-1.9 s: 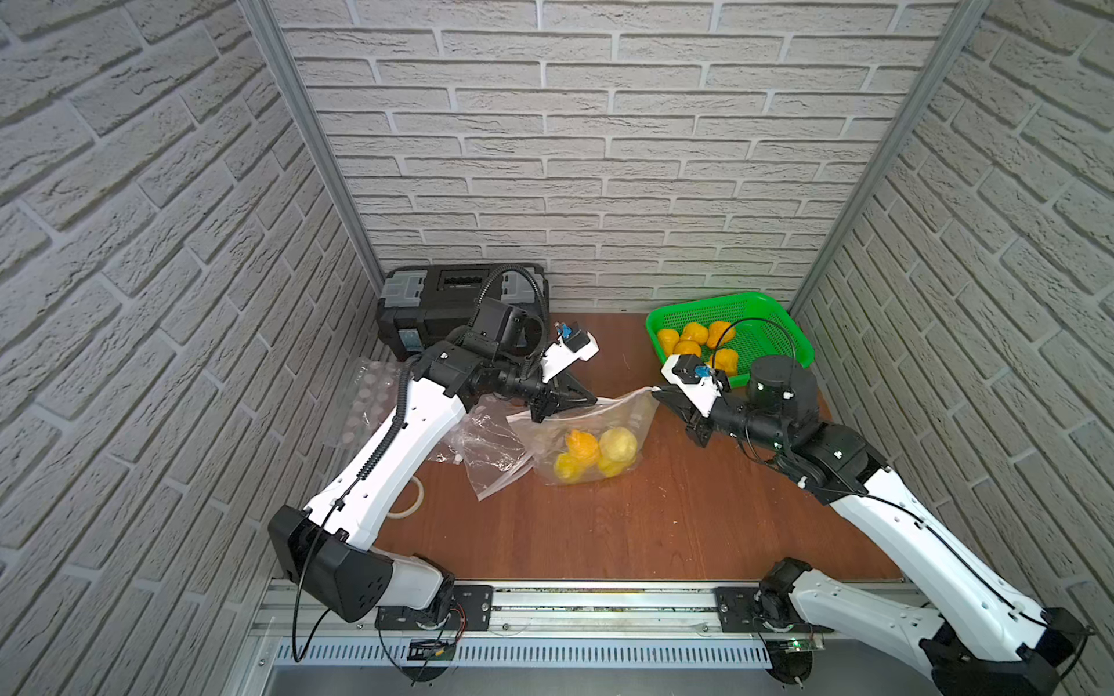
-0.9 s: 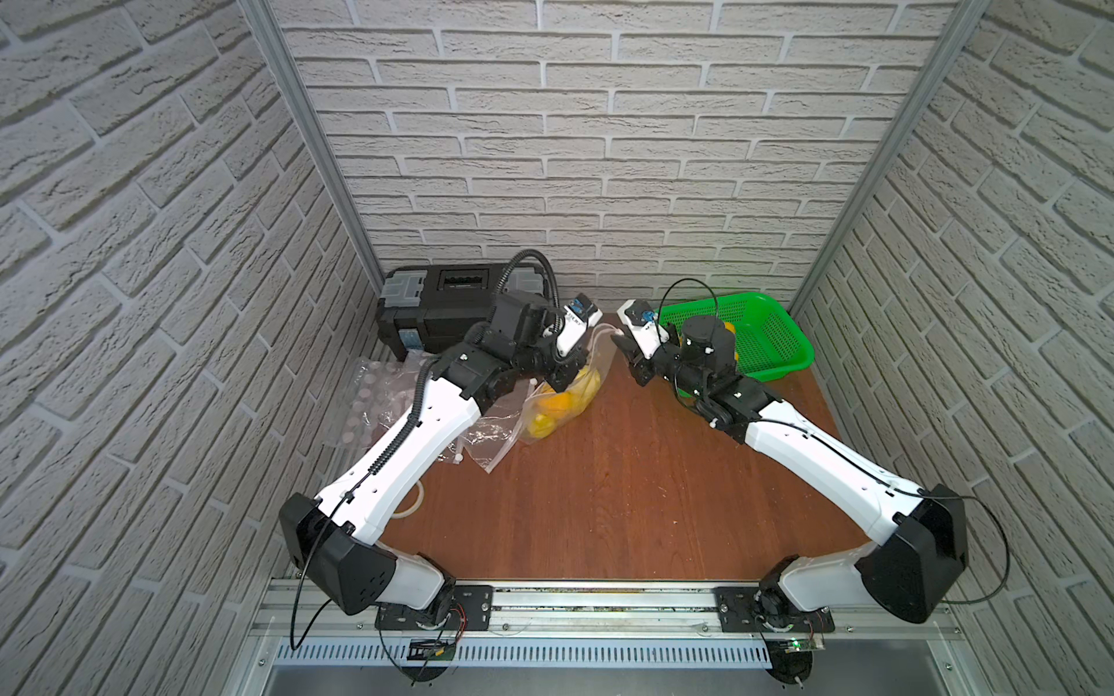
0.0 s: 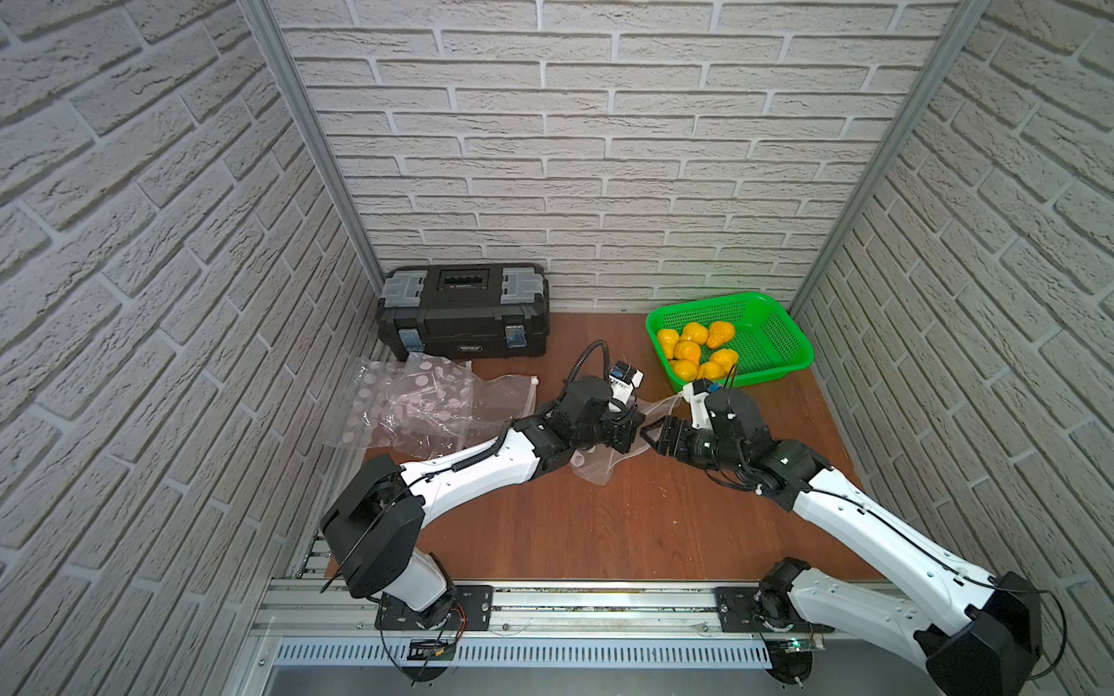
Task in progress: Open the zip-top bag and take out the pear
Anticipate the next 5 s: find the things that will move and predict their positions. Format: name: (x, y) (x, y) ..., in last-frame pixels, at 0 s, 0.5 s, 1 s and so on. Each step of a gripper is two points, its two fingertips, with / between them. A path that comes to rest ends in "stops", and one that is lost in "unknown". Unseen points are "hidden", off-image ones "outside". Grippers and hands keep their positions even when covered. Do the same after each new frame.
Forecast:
clear zip-top bag with pink dots: (613, 438) (613, 438) (615, 438) (622, 442) (604, 437) (587, 432) stops
pale yellow pear: hidden hidden hidden hidden hidden (564, 397) (576, 402) (588, 408) (602, 416) (614, 421) (625, 425)
orange pear: hidden hidden hidden hidden hidden (554, 419) (554, 419) (556, 421) (566, 433) (573, 441) (574, 444)
robot's left gripper: (643, 416)/(643, 416) (644, 414)/(644, 414) (640, 408)/(640, 408) (645, 413)/(645, 413) (651, 412)/(651, 412) (649, 412)/(655, 416) (565, 358)/(573, 359) (568, 393)/(569, 393) (586, 409)/(587, 409) (594, 419)/(594, 419) (585, 420)/(585, 420)
robot's right gripper: (642, 431)/(666, 441) (654, 431)/(659, 433) (670, 460)/(670, 460) (681, 441)/(691, 445) (621, 437)/(623, 438) (611, 429)/(615, 431) (611, 431)/(617, 433) (605, 425)/(611, 428) (608, 424)/(626, 431) (611, 417)/(636, 430) (612, 417)/(638, 424)

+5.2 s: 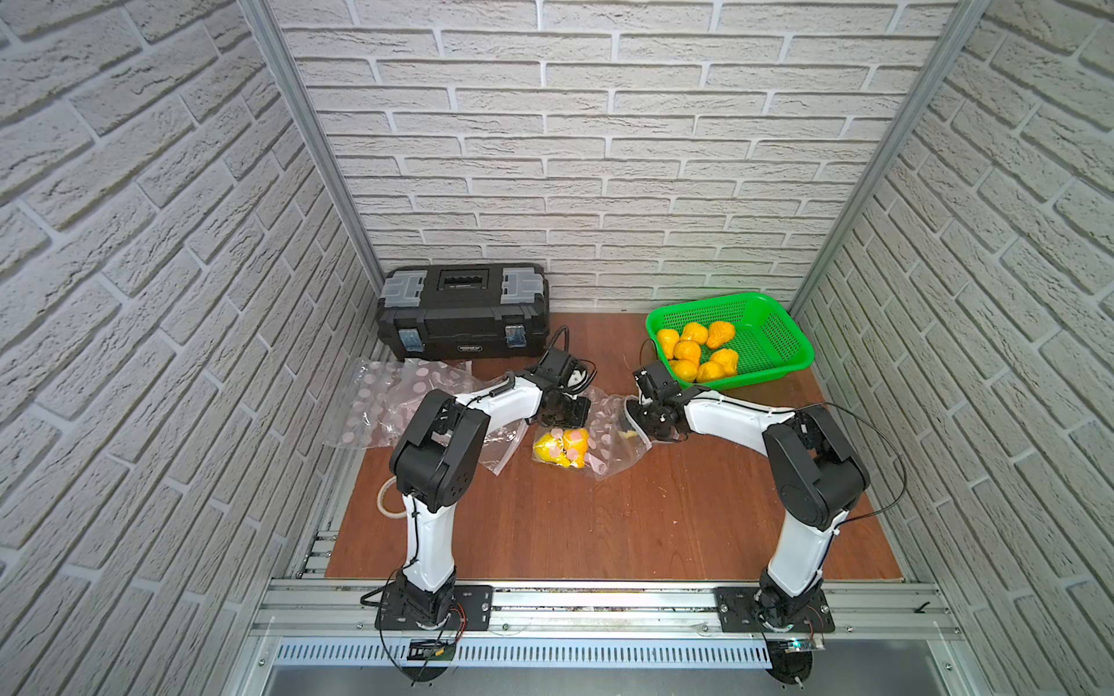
pale yellow pear: (630, 426) (637, 424) (647, 425) (675, 418) (717, 378) (739, 342) (744, 345) hidden hidden (743, 345) (743, 345)
bright yellow pear: hidden hidden hidden hidden hidden hidden (550, 416) hidden hidden (571, 412) (573, 412)
robot's left gripper: (583, 421)/(583, 421) (584, 423)/(584, 423) (578, 423)/(578, 423) (576, 424)/(576, 424) (570, 425)/(572, 425) (572, 407)/(577, 408) (558, 415)/(566, 415) (548, 430)/(555, 430) (556, 443)/(562, 442) (564, 452)/(564, 452) (567, 452)/(567, 452)
robot's right gripper: (619, 420)/(645, 424) (627, 419)/(654, 420) (642, 422)/(659, 424) (670, 430)/(690, 434) (721, 365)/(741, 373) (741, 330)/(758, 339) (738, 339)/(763, 350) (741, 328)/(764, 337) (680, 416)/(693, 419) (659, 439)/(664, 441) (615, 477)/(620, 478)

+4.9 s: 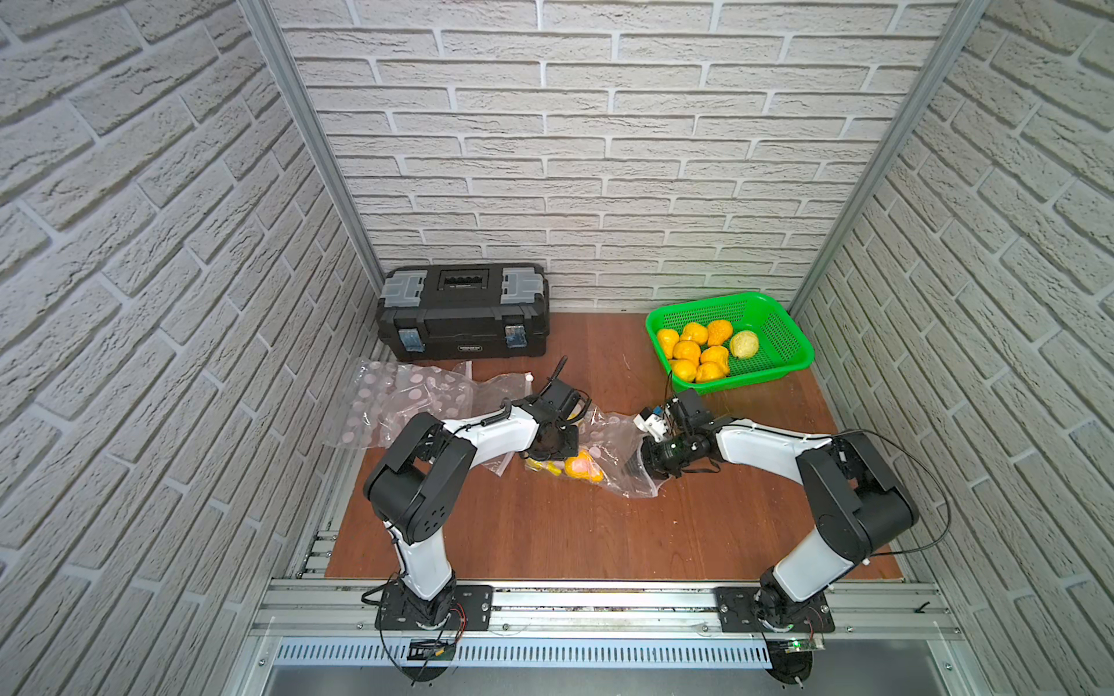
orange pear: (583, 466) (583, 463) (584, 467) (582, 471) (583, 468) (585, 463) (587, 459) (591, 459) (595, 458) (637, 433) (690, 392)
robot's right gripper: (623, 471)/(628, 473) (602, 477)/(607, 479) (590, 450)/(594, 452) (583, 460)/(593, 461) (573, 486)/(591, 477) (573, 479)/(594, 468) (588, 481)/(608, 470) (586, 472)/(605, 462) (585, 469)/(600, 462) (633, 450)/(651, 445) (677, 388)/(697, 391)

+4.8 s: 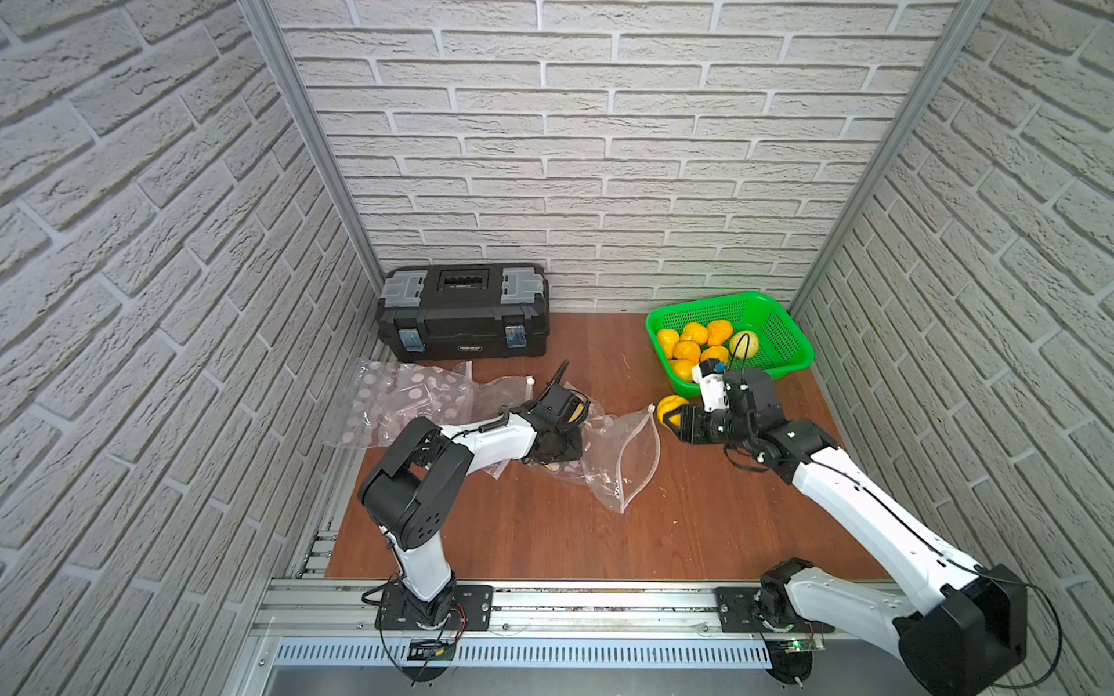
orange pear: (672, 412) (726, 351) (736, 350) (735, 355) hidden (735, 350) stops
robot's left gripper: (564, 452)/(578, 450) (558, 437)/(574, 434) (535, 425)/(552, 421) (527, 423)/(545, 418) (539, 392)/(556, 389) (547, 389)/(563, 386) (551, 404)/(564, 401) (567, 408)/(567, 408) (575, 396)/(575, 396) (562, 400)/(578, 396) (535, 395)/(559, 390)
robot's right gripper: (666, 418)/(684, 418) (715, 350)/(734, 356) (726, 340)/(743, 348) (732, 342)/(756, 354) (695, 372)/(713, 377) (642, 457)/(650, 457) (613, 459)/(618, 460) (589, 443)/(593, 444) (574, 432)/(577, 433) (573, 427)/(576, 427) (600, 445)/(605, 446)

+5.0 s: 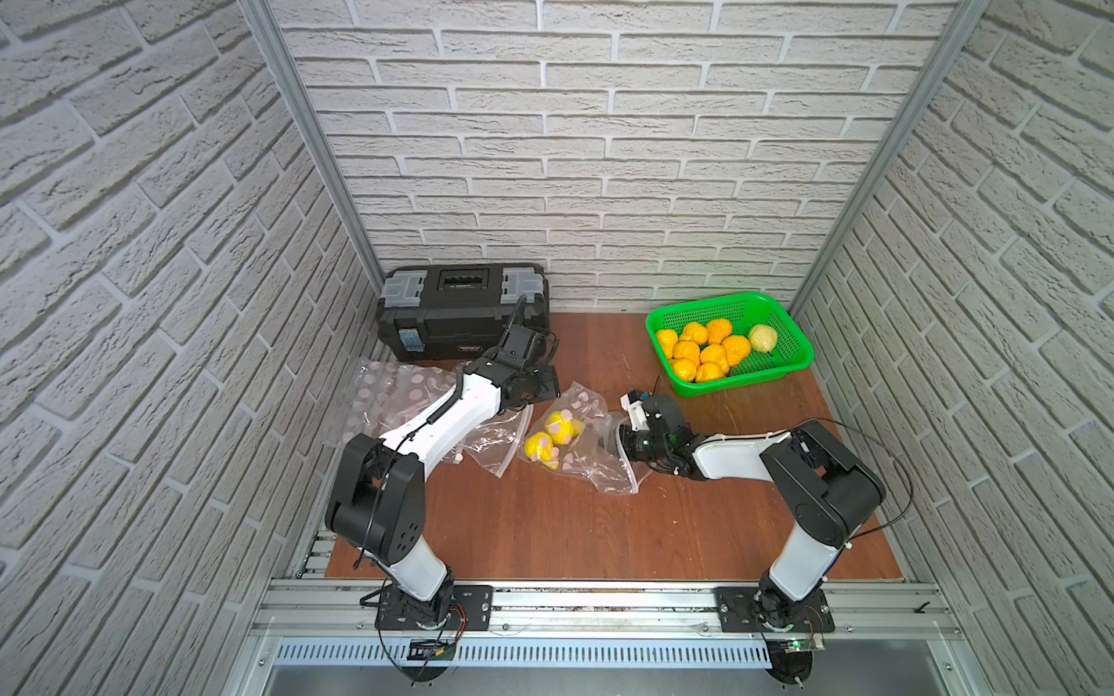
bright yellow pear: (540, 447) (544, 445) (549, 443) (556, 441) (565, 443) (560, 447) (555, 452) (549, 454) stops
robot's left gripper: (534, 392)/(558, 387) (548, 424)/(564, 422) (569, 422)/(569, 422) (573, 413)/(573, 413) (581, 417)/(581, 417) (541, 410)/(560, 403) (533, 410)/(556, 405) (538, 415)/(559, 411) (552, 424)/(565, 421) (565, 424)/(565, 424) (569, 424)/(569, 424)
robot's right gripper: (598, 443)/(603, 444) (601, 450)/(606, 451) (581, 452)/(587, 452) (597, 447)/(602, 448) (580, 424)/(583, 424) (583, 423)/(586, 422) (585, 410)/(587, 408) (601, 436)/(607, 435) (593, 440)/(599, 440) (569, 447)/(581, 438) (560, 455)/(585, 429)

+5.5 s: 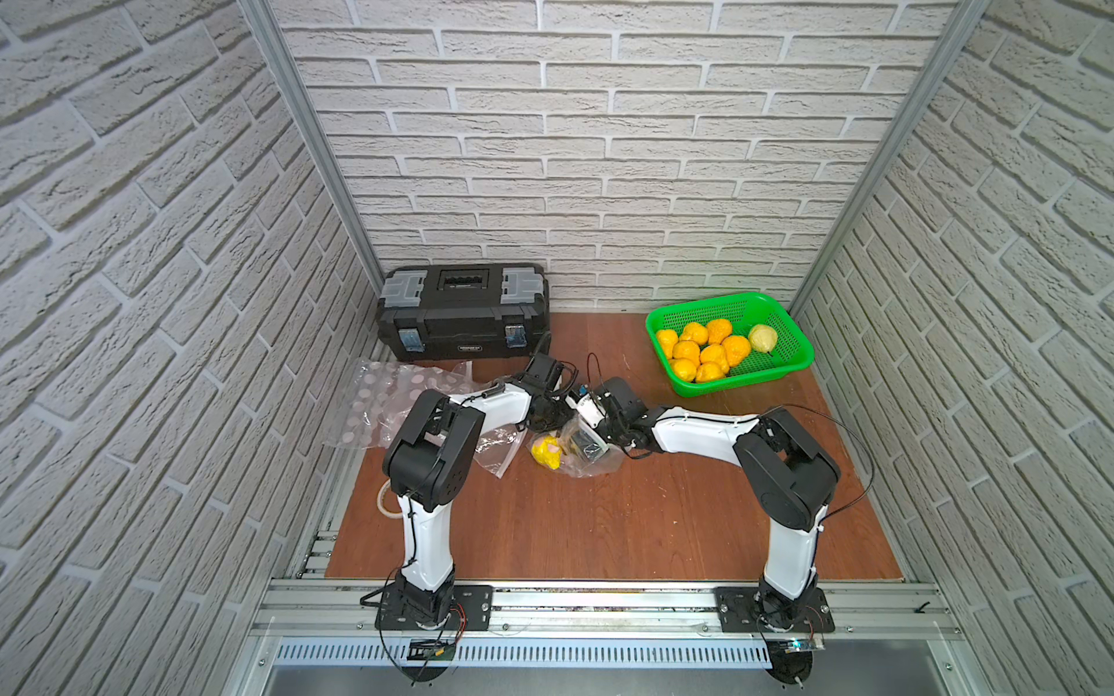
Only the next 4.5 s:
clear zip-top bag with pink dots: (576, 444) (581, 442) (577, 442) (580, 442) (582, 443) (585, 445) (590, 450) (594, 454) stops
bright yellow pear: (574, 442) (583, 439) (581, 438) (589, 437) (615, 438) (652, 415) (703, 356) (736, 321) (745, 324) (750, 325)
robot's left gripper: (569, 423)/(569, 423) (560, 424)/(560, 424) (561, 426)/(561, 426) (561, 426)/(561, 426) (554, 423)/(554, 423) (549, 421)/(549, 421) (546, 422)/(551, 421) (543, 407)/(556, 403) (536, 401)/(552, 397) (514, 441)/(532, 436)
robot's right gripper: (570, 445)/(590, 429) (597, 444)/(619, 430) (575, 443)/(598, 430) (579, 441)/(598, 431) (604, 445)/(622, 437) (650, 428)/(668, 425) (700, 348)/(722, 353) (727, 311)/(746, 320) (728, 306)/(754, 320) (729, 315)/(755, 327)

